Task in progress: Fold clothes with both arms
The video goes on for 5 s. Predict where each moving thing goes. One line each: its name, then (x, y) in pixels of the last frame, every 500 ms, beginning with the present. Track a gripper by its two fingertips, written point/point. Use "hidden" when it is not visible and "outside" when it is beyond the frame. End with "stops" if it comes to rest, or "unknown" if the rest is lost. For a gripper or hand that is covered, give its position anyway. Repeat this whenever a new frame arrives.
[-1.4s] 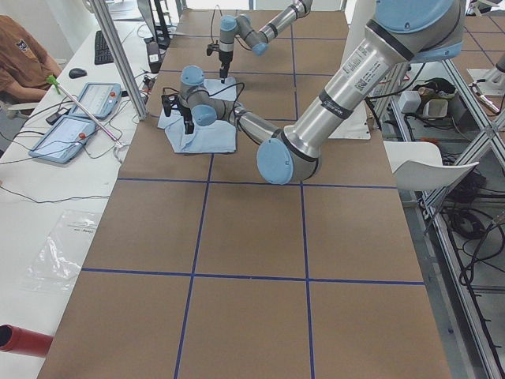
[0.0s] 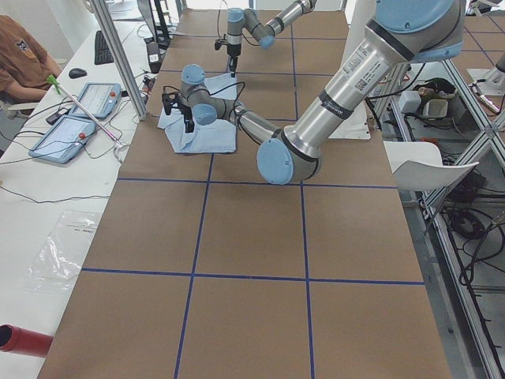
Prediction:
light blue shirt: (202, 115) (224, 106) (245, 96) (267, 86) stops
robot's left gripper: (188, 132)/(184, 115) (189, 132)/(186, 114) (192, 130)/(187, 113) (196, 128)/(192, 110) (203, 124)/(199, 106) (230, 115)/(227, 98) (265, 119)/(259, 104) (266, 127)/(261, 115) (265, 126)/(260, 114) stops
robot's right gripper: (234, 77)/(234, 77) (252, 67)/(252, 67) (287, 62)/(287, 62) (315, 64)/(315, 63) (321, 66)/(319, 66) (305, 60)/(299, 60) (286, 50)/(282, 50) (283, 48)/(279, 48) stops

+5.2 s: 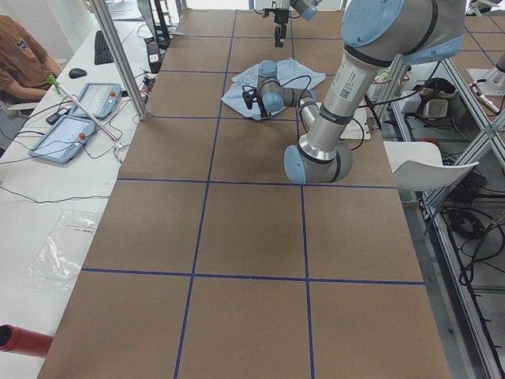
light blue shirt: (270, 88) (260, 94) (250, 100) (241, 105) (233, 109) (227, 112) stops
robot's left gripper: (263, 118)/(262, 117) (251, 115)/(251, 115) (221, 116)/(221, 115) (188, 121)/(188, 120) (178, 120)/(178, 117) (173, 126)/(173, 111) (188, 131)/(188, 114) (202, 130)/(202, 112) (204, 131)/(203, 113) (204, 132)/(204, 114) (208, 133)/(207, 115)
robot's right gripper: (281, 48)/(277, 48) (275, 49)/(271, 49) (267, 49)/(264, 49) (262, 51)/(260, 50) (259, 54)/(256, 53) (253, 61)/(251, 59) (252, 81)/(249, 75) (261, 97)/(256, 87) (271, 106)/(264, 95) (272, 108)/(265, 96) (268, 104)/(261, 92)

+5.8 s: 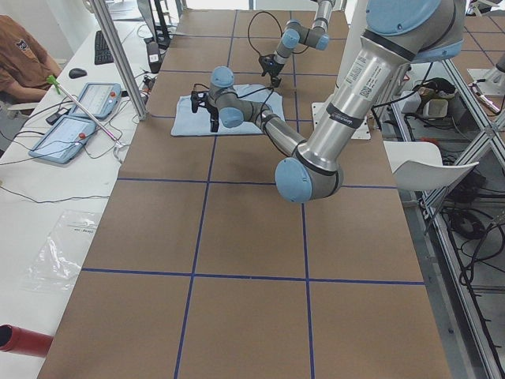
robot's left gripper: (213, 131)/(212, 114) (213, 130)/(213, 113) (231, 125)/(229, 108) (270, 125)/(264, 110) (285, 132)/(279, 119) (285, 134)/(280, 125) (282, 131)/(282, 130) (280, 124)/(280, 124) (280, 119)/(280, 119) stops
robot's right gripper: (270, 89)/(264, 77) (265, 81)/(258, 69) (264, 77)/(257, 68) (267, 73)/(262, 66) (267, 72)/(263, 65) (267, 72)/(263, 65) (267, 72)/(263, 65) (266, 73)/(265, 66) (271, 84)/(276, 77) (273, 98)/(281, 90) (274, 101)/(282, 94)

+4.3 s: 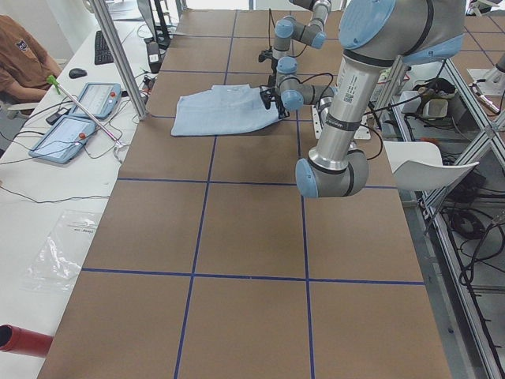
light blue shirt: (226, 111) (226, 111) (226, 111) (226, 111) (226, 111) (226, 111) (229, 110) (236, 110) (246, 112) (249, 114) (243, 116)
robot's left gripper: (280, 118)/(280, 118) (280, 117)/(280, 117) (280, 117)/(280, 117) (280, 117)/(280, 117) (280, 117)/(280, 117) (279, 117)/(279, 117) (281, 113)/(281, 113) (293, 103)/(293, 102) (305, 98)/(305, 98) (283, 101)/(283, 101) (254, 104)/(254, 103)
robot's right gripper: (272, 93)/(280, 86) (273, 101)/(282, 93) (274, 102)/(283, 94) (275, 103)/(284, 95) (277, 103)/(282, 99) (278, 100)/(279, 100) (279, 95)/(279, 95) (289, 87)/(290, 87) (300, 83)/(300, 83) (277, 84)/(278, 84) (254, 81)/(255, 81)

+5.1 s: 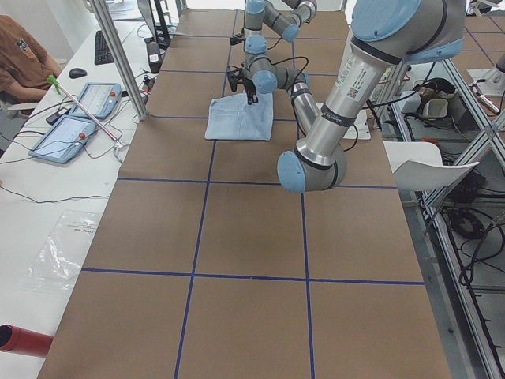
robot's left gripper: (250, 104)/(250, 104) (234, 110)/(234, 109) (227, 114)/(227, 114) (221, 117)/(221, 117) (220, 120)/(219, 119) (215, 125)/(213, 118) (209, 134)/(206, 118) (181, 158)/(185, 141) (160, 204)/(173, 186) (168, 237)/(180, 214) (182, 255)/(192, 230)
robot's right gripper: (250, 80)/(251, 80) (237, 83)/(237, 83) (231, 88)/(231, 88) (227, 93)/(227, 93) (224, 96)/(224, 96) (218, 96)/(223, 92) (212, 83)/(219, 76) (206, 53)/(208, 43) (215, 25)/(212, 17) (229, 14)/(225, 7) (235, 14)/(234, 7)

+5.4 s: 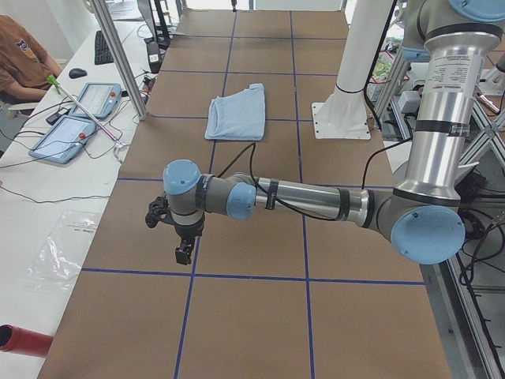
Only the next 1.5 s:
robot's right gripper: (235, 12)/(236, 6) (242, 5)/outside (247, 4)/outside (248, 4)/outside

